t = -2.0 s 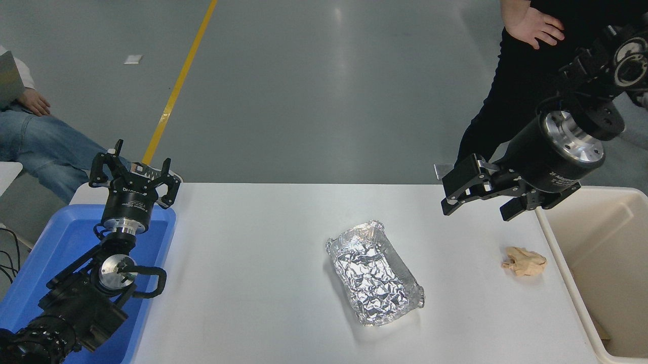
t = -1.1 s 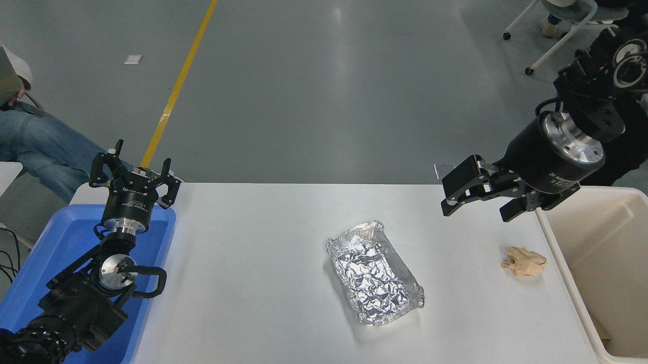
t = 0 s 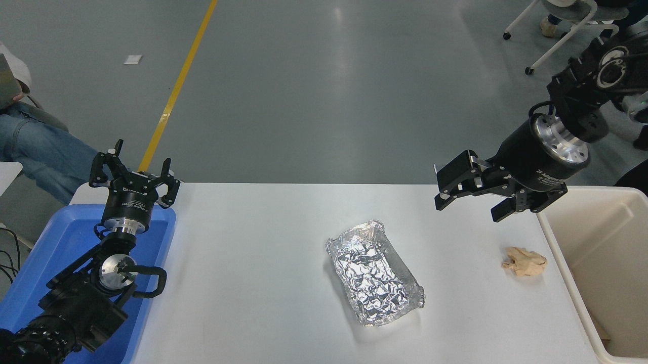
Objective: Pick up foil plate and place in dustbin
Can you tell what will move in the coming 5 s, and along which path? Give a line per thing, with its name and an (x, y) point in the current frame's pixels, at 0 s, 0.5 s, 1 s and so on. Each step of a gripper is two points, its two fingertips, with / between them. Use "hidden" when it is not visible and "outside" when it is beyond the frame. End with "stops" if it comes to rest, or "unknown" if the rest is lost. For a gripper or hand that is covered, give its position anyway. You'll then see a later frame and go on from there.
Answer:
crinkled aluminium foil tray: (374, 274) (374, 274) (374, 274) (374, 274) (374, 274) (376, 273) (371, 266) (367, 233) (383, 185) (395, 135) (405, 122)
robot's right gripper: (441, 202)/(493, 214) (426, 214)/(474, 223) (398, 237)/(440, 237) (388, 253)/(426, 252) (394, 259)/(427, 260) (409, 268)/(411, 267) (399, 269)/(399, 269) (393, 239)/(393, 239) (415, 189)/(415, 189) (431, 140)/(431, 140) (436, 132)/(436, 132)

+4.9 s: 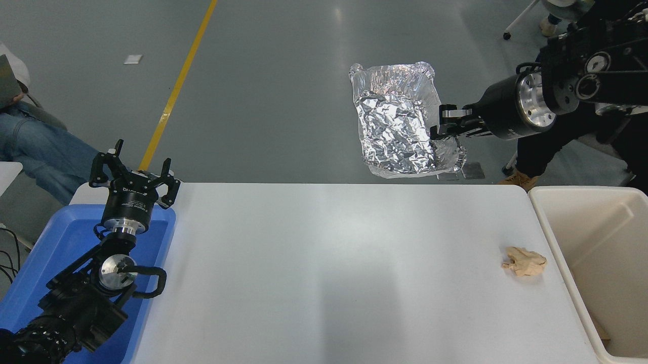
crinkled aluminium foil tray: (404, 121) (409, 124) (446, 121) (522, 128) (589, 169) (614, 214) (605, 260) (587, 293) (581, 295) stops
robot's right gripper: (436, 132)/(436, 132) (440, 137)/(440, 137) (465, 136)/(465, 136) (553, 145)/(553, 145) (619, 199)/(619, 199) (641, 250)/(641, 250) outside (644, 249)/outside (593, 139)/(614, 174) (468, 122)/(500, 146) (440, 156)/(483, 172)

